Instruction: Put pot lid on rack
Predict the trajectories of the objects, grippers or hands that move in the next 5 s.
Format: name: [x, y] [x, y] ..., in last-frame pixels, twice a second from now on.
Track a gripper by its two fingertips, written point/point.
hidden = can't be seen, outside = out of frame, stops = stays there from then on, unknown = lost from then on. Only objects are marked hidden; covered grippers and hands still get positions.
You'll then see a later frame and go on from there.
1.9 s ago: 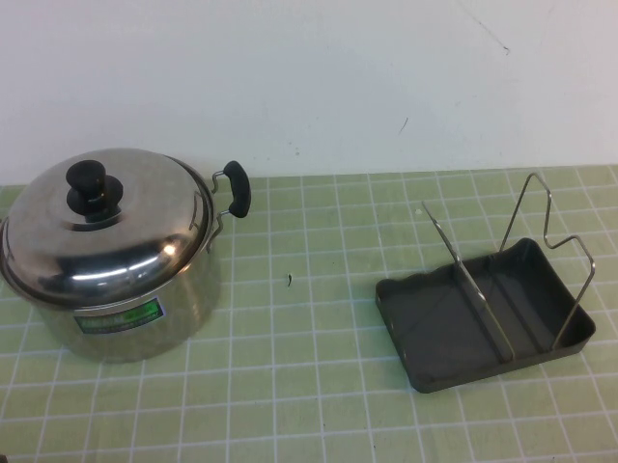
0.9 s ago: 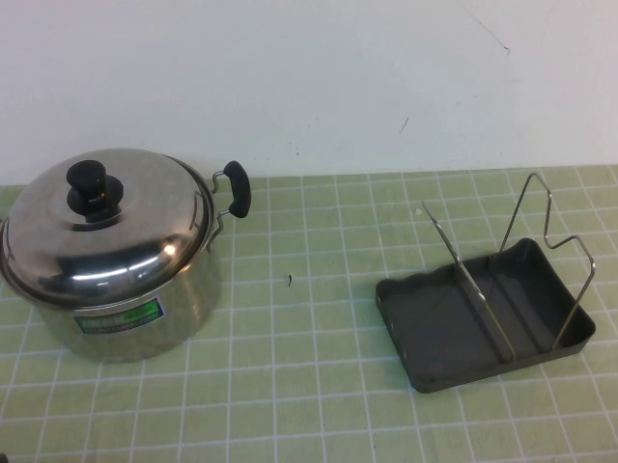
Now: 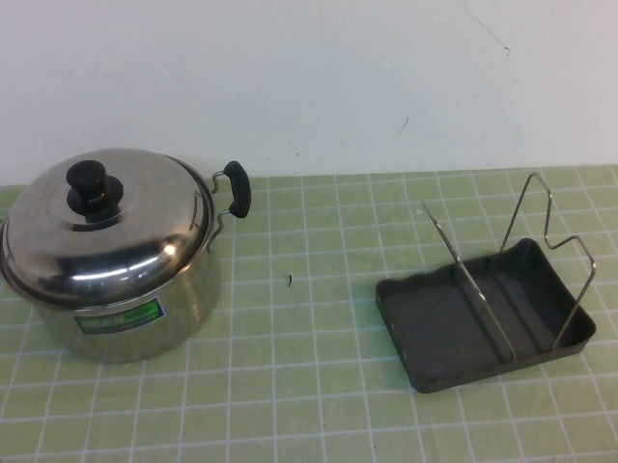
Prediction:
steel pot lid with black knob: [108, 228] [108, 228] [108, 228] [108, 227] [107, 227] [159, 173] [263, 249] [150, 282] [210, 300] [270, 318] [271, 297]
robot's left gripper: outside [14, 161]/[81, 165] [73, 150]/[132, 149] [78, 170]/[132, 166] [78, 157]/[111, 155] [105, 86]/[134, 79] [222, 123]/[247, 147] [74, 152]/[121, 200] [76, 216]/[111, 245] [192, 209]/[213, 241] [212, 196]/[234, 213]
robot's right gripper: outside outside outside outside outside outside outside outside outside [604, 334]/[580, 313] [539, 297]/[529, 299]

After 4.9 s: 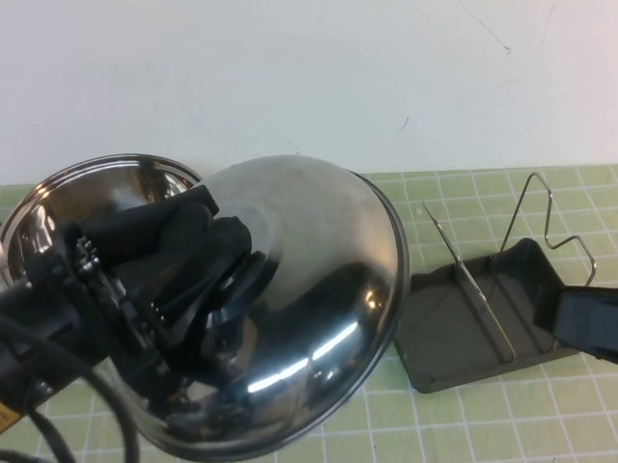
steel pot lid with black knob: [257, 307] [325, 256] [394, 228] [462, 205] [476, 161] [497, 150] [523, 196] [511, 242] [519, 241] stops
robot's left gripper: [210, 196]/[232, 216] [280, 155]/[301, 170] [352, 127]/[373, 141] [410, 163]/[432, 175] [392, 154]/[432, 174] [165, 142]/[168, 143] [117, 178]/[118, 178] [117, 185]/[117, 186] [51, 232]/[51, 232] outside outside
robot's right gripper: [553, 303]/[539, 301] [503, 237]/[500, 249] [489, 210]/[489, 221] [467, 206]/[469, 207] [469, 204]/[471, 202] [495, 198]/[500, 192] [495, 243]/[500, 237] [499, 254]/[513, 236] outside outside outside

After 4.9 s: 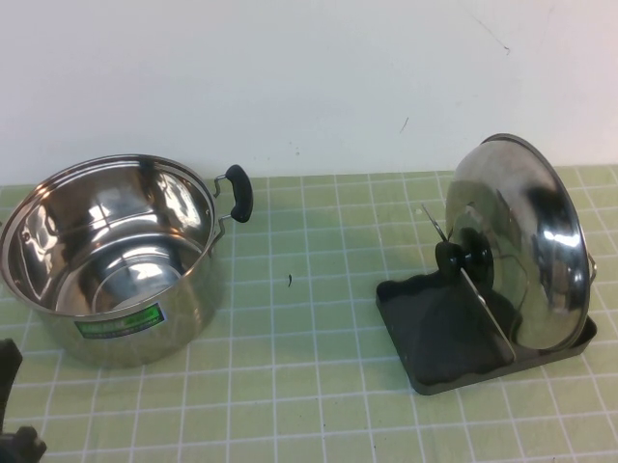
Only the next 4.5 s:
robot's left gripper: outside [32, 368]/[32, 368] [48, 377]/[48, 377] [50, 377]/[50, 377] [50, 377]/[50, 377] [51, 377]/[51, 377] [54, 368]/[55, 368] outside outside outside

